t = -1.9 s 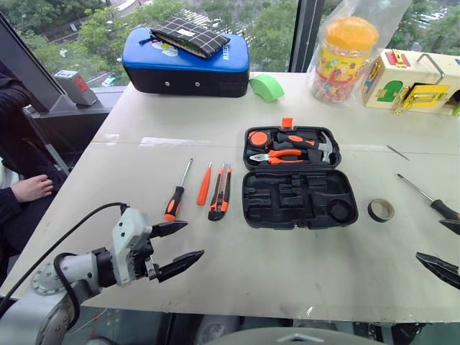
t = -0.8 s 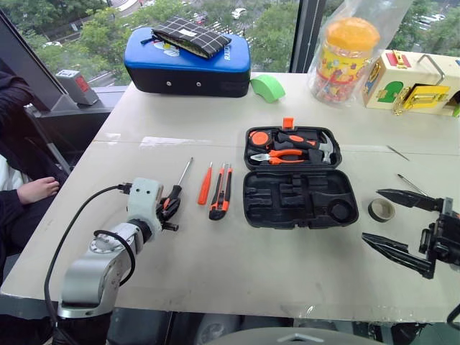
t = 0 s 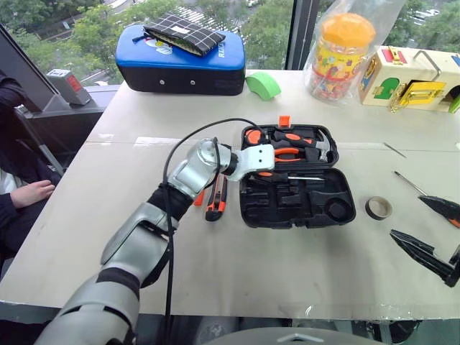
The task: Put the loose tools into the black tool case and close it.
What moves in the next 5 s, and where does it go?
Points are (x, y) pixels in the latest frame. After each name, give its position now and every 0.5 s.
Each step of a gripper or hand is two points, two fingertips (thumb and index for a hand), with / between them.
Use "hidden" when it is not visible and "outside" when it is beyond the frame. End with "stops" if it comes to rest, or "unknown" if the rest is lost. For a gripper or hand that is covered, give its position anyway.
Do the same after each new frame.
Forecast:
black tool case: (295, 177) (295, 176) (290, 173) stops
black and orange flathead screwdriver: (283, 177) (282, 176) (273, 172) stops
left gripper: (269, 172)/(269, 181) (267, 171)/(268, 180) (260, 167)/(260, 177) (267, 155)/(267, 161) (274, 163)/(275, 167) (272, 168)/(273, 172) (283, 166)/(284, 169) (293, 170)/(300, 202) (298, 172)/(307, 208) (294, 172)/(305, 209) (293, 172)/(304, 210)
right gripper: (418, 197)/(390, 231) (415, 202)/(385, 235) (428, 188)/(398, 222) (430, 186)/(401, 221) (418, 191)/(388, 224) (418, 202)/(388, 233) (451, 202)/(411, 224) (446, 204)/(433, 213) (450, 203)/(440, 213) (448, 203)/(438, 211) (444, 202)/(435, 208)
person's hand: (50, 181)/(55, 187) (52, 180)/(57, 186) (50, 182)/(55, 187) (51, 180)/(55, 185) (53, 177)/(57, 183) (60, 179)/(64, 184) (55, 178)/(58, 183) stops

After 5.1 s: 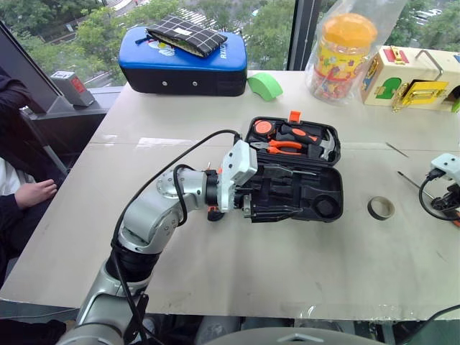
black and orange Phillips screwdriver: (437, 203) (402, 185) (339, 184) (319, 182) (303, 180) (302, 180) (299, 181) (299, 182) (301, 182) (303, 183) (305, 183)
orange voltage tester pen: (205, 185) (205, 185) (205, 185) (202, 186) (200, 187) (200, 187) (200, 187) (200, 187) (207, 185) (226, 179) (245, 173)
left gripper: (293, 172)/(303, 210) (292, 172)/(301, 208) (231, 178)/(243, 206) (223, 184)/(236, 213) (218, 188)/(230, 218) (223, 185)/(236, 214) (222, 184)/(236, 212) (200, 177)/(221, 193) (192, 176)/(215, 184) (214, 173)/(229, 181) (236, 170)/(242, 179)
right gripper: (443, 202)/(434, 208) (405, 180)/(396, 189) (348, 183)/(341, 190) (326, 179)/(322, 188) (309, 176)/(308, 185) (294, 175)/(293, 182) (295, 177)/(294, 182) (302, 173)/(297, 187) (306, 175)/(295, 207) (316, 181)/(302, 217) (327, 187)/(310, 226)
person's hand: (53, 180)/(57, 185) (53, 180)/(56, 186) (51, 179)/(55, 185) (46, 182)/(49, 188) (42, 184)/(45, 190) (46, 181)/(49, 187) (44, 182)/(47, 188) (44, 183)/(48, 188) (46, 183)/(50, 188) (51, 180)/(54, 185) (55, 177)/(58, 183)

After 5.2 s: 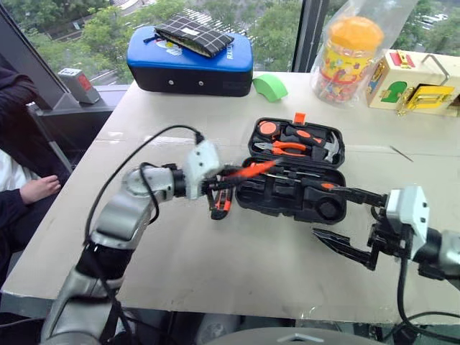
orange voltage tester pen: (253, 170) (262, 182) (268, 180) (269, 181) (266, 182) stops
left gripper: (245, 169)/(247, 178) (254, 178)/(254, 187) (260, 175)/(259, 184) (265, 168)/(263, 175) (269, 164)/(269, 168) (270, 177)/(270, 180) (264, 182)/(264, 185) (261, 183)/(261, 187) (259, 182)/(259, 186) (257, 181)/(257, 185) (253, 182)/(253, 185)
right gripper: (331, 189)/(313, 230) (353, 196)/(331, 235) (371, 203)/(344, 241) (372, 202)/(344, 239) (370, 199)/(341, 235) (365, 194)/(336, 230) (358, 191)/(332, 228) (353, 187)/(328, 224) (350, 187)/(327, 225) (348, 186)/(325, 225) (347, 189)/(324, 227)
person's hand: (57, 176)/(60, 182) (54, 176)/(58, 182) (57, 175)/(60, 180) (55, 177)/(58, 182) (51, 179)/(55, 184) (52, 180)/(55, 186) (52, 183)/(54, 189) (51, 183)/(54, 189) (53, 182)/(56, 187) stops

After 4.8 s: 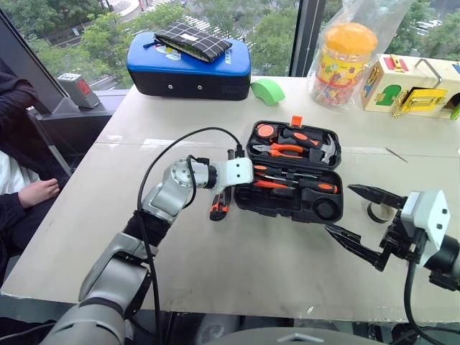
orange and black utility knife: (218, 193) (218, 193) (218, 193) (218, 193) (228, 185) (241, 174) (253, 163) (271, 194) (271, 200) (272, 205) (274, 205)
roll of black tape: (380, 209) (380, 209) (380, 209) (380, 209) (383, 211) (387, 213) (390, 215) (386, 213) (382, 211) stops
left gripper: (256, 180)/(256, 184) (249, 183)/(249, 187) (257, 189)/(256, 192) (246, 166)/(245, 170) (241, 168)/(240, 175) (241, 165)/(241, 177) (242, 162)/(242, 179) (260, 182)/(254, 206) (265, 184)/(256, 211) (268, 186)/(259, 215) (265, 191)/(264, 195)
right gripper: (347, 186)/(324, 226) (346, 193)/(323, 230) (346, 189)/(323, 226) (343, 192)/(320, 229) (344, 191)/(323, 229) (346, 193)/(326, 232) (349, 195)/(330, 234) (363, 198)/(341, 235) (371, 199)/(346, 236) (374, 199)/(348, 236) (370, 197)/(344, 234)
person's hand: (56, 180)/(59, 185) (52, 184)/(55, 189) (49, 185)/(52, 190) (47, 183)/(50, 189) (53, 179)/(55, 184) (58, 175)/(60, 181) (63, 172)/(65, 178) (54, 175)/(58, 179) (45, 178)/(52, 181) (16, 185)/(22, 190) outside

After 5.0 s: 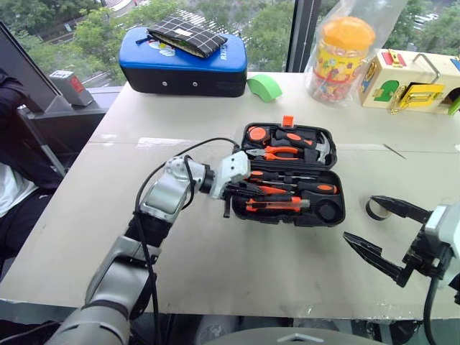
roll of black tape: (379, 209) (379, 209) (379, 209) (381, 209) (384, 209) (331, 198) (335, 208) (333, 210) (331, 210) (327, 210) (327, 211)
left gripper: (265, 191)/(264, 195) (273, 184)/(272, 188) (280, 173)/(280, 177) (281, 181)/(285, 199) (281, 189)/(290, 222) (244, 209)/(252, 241) (241, 211)/(251, 244) (229, 170)/(246, 187) (229, 140)/(247, 145) (250, 135)/(252, 147) (244, 135)/(249, 150)
right gripper: (370, 197)/(344, 234) (374, 197)/(346, 232) (379, 196)/(349, 229) (379, 199)/(361, 221) (379, 202)/(373, 213) (325, 199)/(318, 210) (333, 207)/(327, 220) (331, 174)/(322, 185) (334, 147)/(326, 151) (328, 144)/(325, 149) (329, 142)/(327, 148)
person's hand: outside outside outside outside outside outside (32, 177)/(44, 179) (37, 177)/(48, 179) (39, 178)/(50, 180) (27, 187)/(39, 188) (27, 187)/(38, 188)

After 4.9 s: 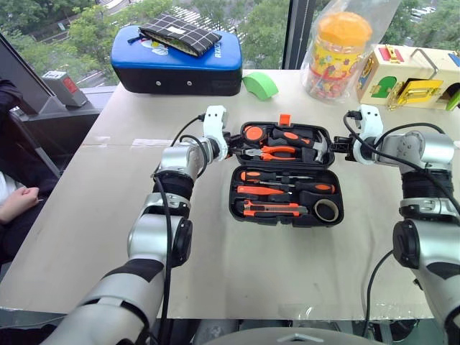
black tool case: (287, 175) (290, 167) (291, 165) (292, 166) (291, 176) (291, 187) (288, 192) (288, 182) (288, 180) stops
left gripper: (243, 137)/(248, 149) (247, 128)/(251, 152) (248, 125)/(252, 152) (244, 131)/(247, 159) (224, 159)/(226, 187) (204, 188)/(206, 215) (224, 200)/(225, 210) (260, 180)/(260, 184) (268, 183)/(268, 186) (267, 187)/(266, 190) (265, 192)/(264, 195)
right gripper: (328, 142)/(326, 148) (331, 142)/(329, 146) (335, 140)/(332, 145) (339, 148)/(336, 153) (351, 192)/(346, 199) (363, 235)/(357, 246) (334, 235)/(332, 241) (335, 205)/(333, 208) (305, 214)/(304, 217) (290, 213)/(288, 216) (291, 210)/(289, 213)

